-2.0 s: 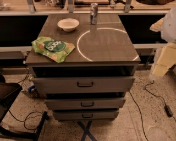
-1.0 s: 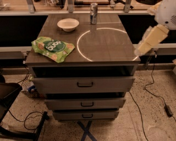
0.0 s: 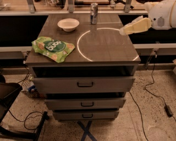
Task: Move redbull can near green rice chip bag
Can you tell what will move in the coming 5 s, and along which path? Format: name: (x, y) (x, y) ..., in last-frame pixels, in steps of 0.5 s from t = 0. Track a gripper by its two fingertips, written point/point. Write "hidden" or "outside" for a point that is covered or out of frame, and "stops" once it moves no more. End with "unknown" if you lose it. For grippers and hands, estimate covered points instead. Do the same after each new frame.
robot gripper: (122, 33)/(121, 30) (119, 33)/(118, 30) (116, 33)/(115, 30) (109, 19)/(109, 17) (107, 7)/(108, 5) (107, 5)/(107, 3) (106, 3)/(107, 1) (94, 8)/(96, 6) (91, 11)/(94, 8) (90, 11)/(93, 9) (88, 12)/(93, 9)

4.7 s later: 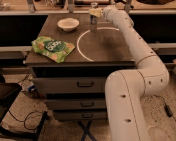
Red Bull can: (94, 13) (94, 13) (94, 13) (94, 13) (94, 13) (94, 13) (92, 13) (91, 13) (92, 11) (96, 6) (99, 2)
robot gripper: (89, 12)/(93, 9) (88, 13)/(93, 10) (86, 14)/(93, 10) (85, 14)/(93, 9) (84, 14)/(93, 9) (86, 13)/(93, 10) (87, 13)/(91, 10) (87, 13)/(90, 11) (89, 10)/(92, 8) (92, 5)/(95, 4) (95, 0)/(98, 0)

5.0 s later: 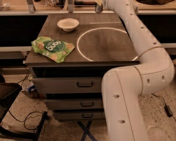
Red Bull can: (99, 2) hidden hidden (111, 0) (110, 1) (108, 4) (105, 14) (97, 24) (88, 30) (82, 36) (76, 42)
robot gripper: (95, 0)/(98, 0) outside outside (109, 0)/(111, 0) (107, 0)/(109, 0) (105, 2)/(107, 0) (101, 12)/(104, 9) (94, 23)/(97, 19) (85, 29)/(89, 25) (80, 36)/(83, 30) (74, 42)/(77, 35)

